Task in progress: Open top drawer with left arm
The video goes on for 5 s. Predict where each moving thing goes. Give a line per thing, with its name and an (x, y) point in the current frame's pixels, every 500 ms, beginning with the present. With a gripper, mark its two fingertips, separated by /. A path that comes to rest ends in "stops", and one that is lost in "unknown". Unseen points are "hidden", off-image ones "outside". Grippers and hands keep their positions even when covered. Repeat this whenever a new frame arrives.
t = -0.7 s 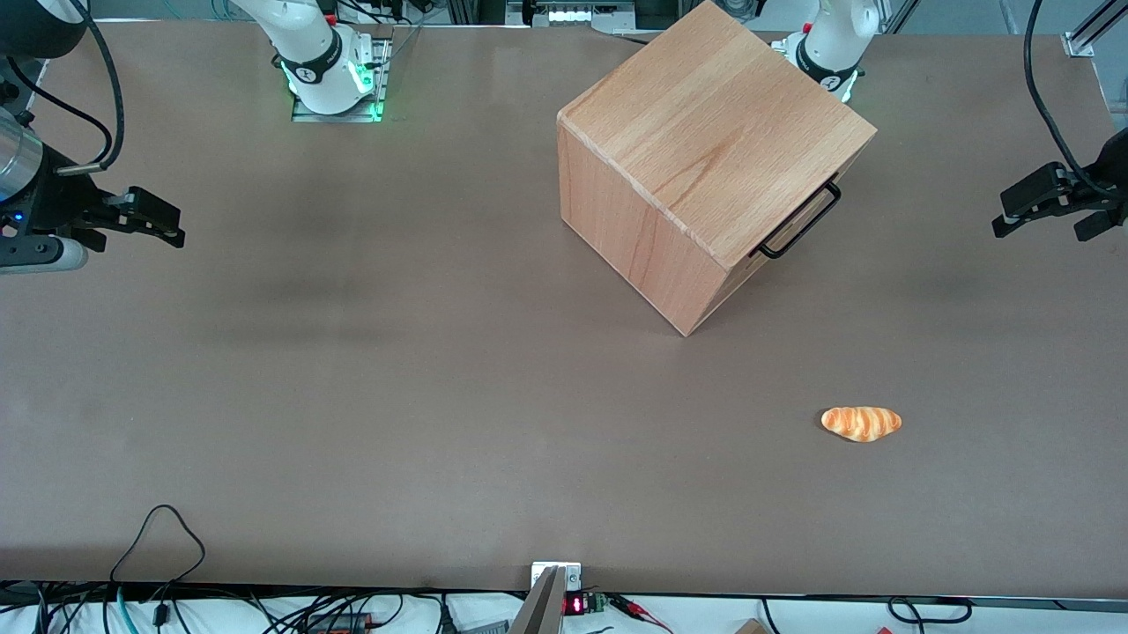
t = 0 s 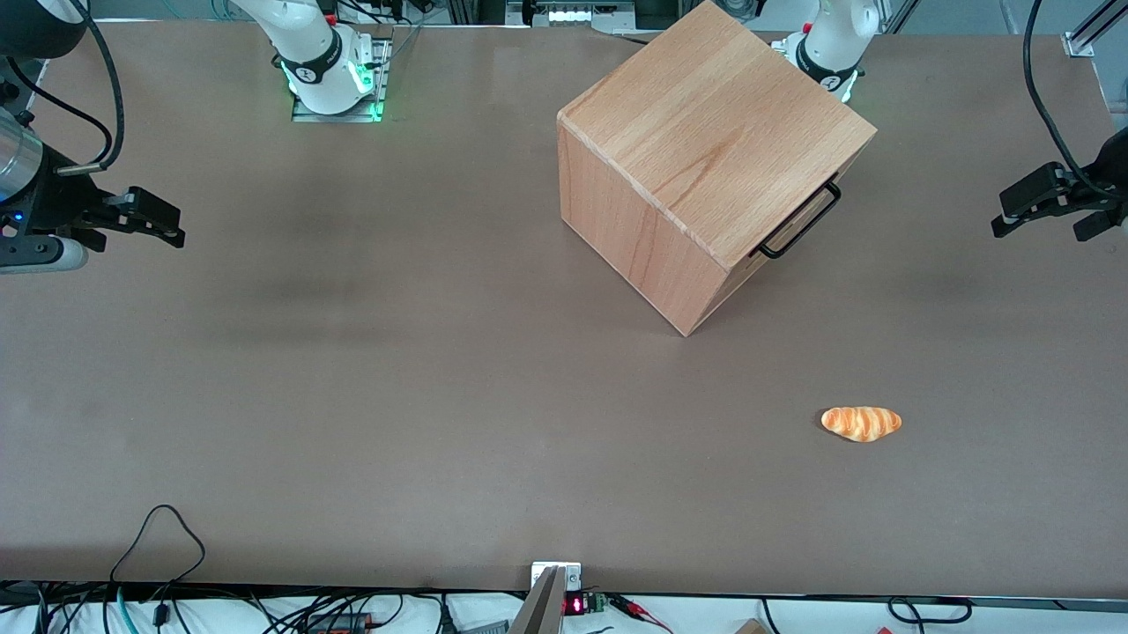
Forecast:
wooden top drawer with black handle: (717, 166) (717, 166) (717, 166) (717, 166) (717, 166) (717, 166) (717, 166) (717, 166) (717, 166) (745, 190) (786, 226)
gripper: (997, 229)/(1073, 233) (974, 230)/(1046, 241) (876, 241)/(932, 262) (841, 235)/(890, 264) (828, 234)/(874, 263) (806, 225)/(851, 256) (803, 224)/(846, 256) (801, 227)/(842, 262) (796, 231)/(835, 268) (812, 249)/(853, 285) (868, 285)/(916, 315)

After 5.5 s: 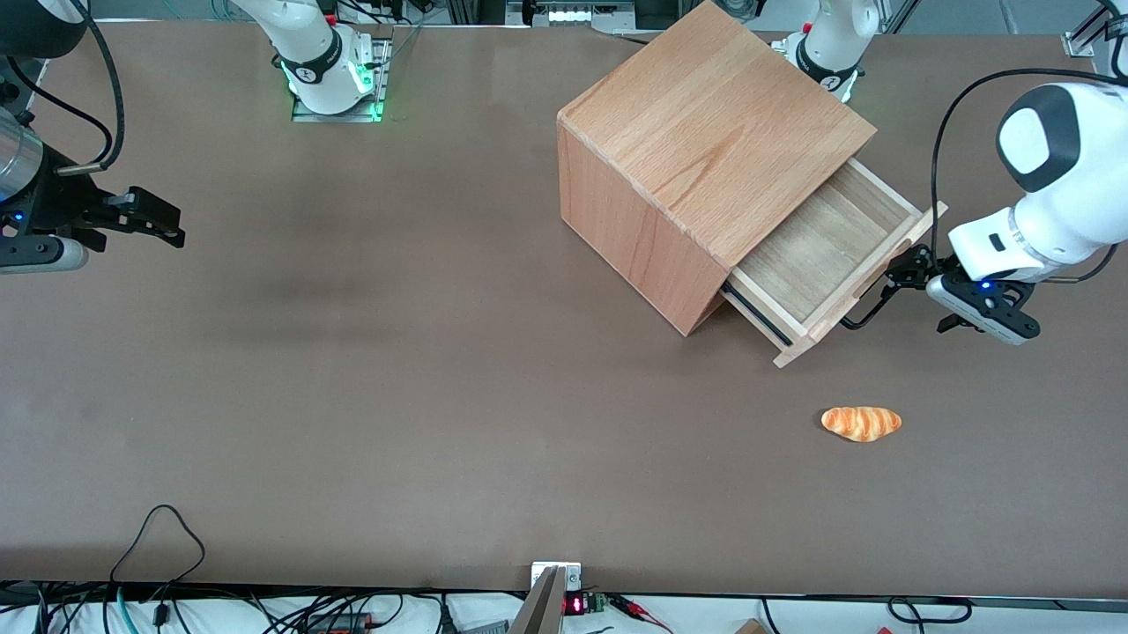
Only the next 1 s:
gripper: (887, 294)/(939, 325) (914, 266)/(970, 297) (956, 200)/(1025, 212)

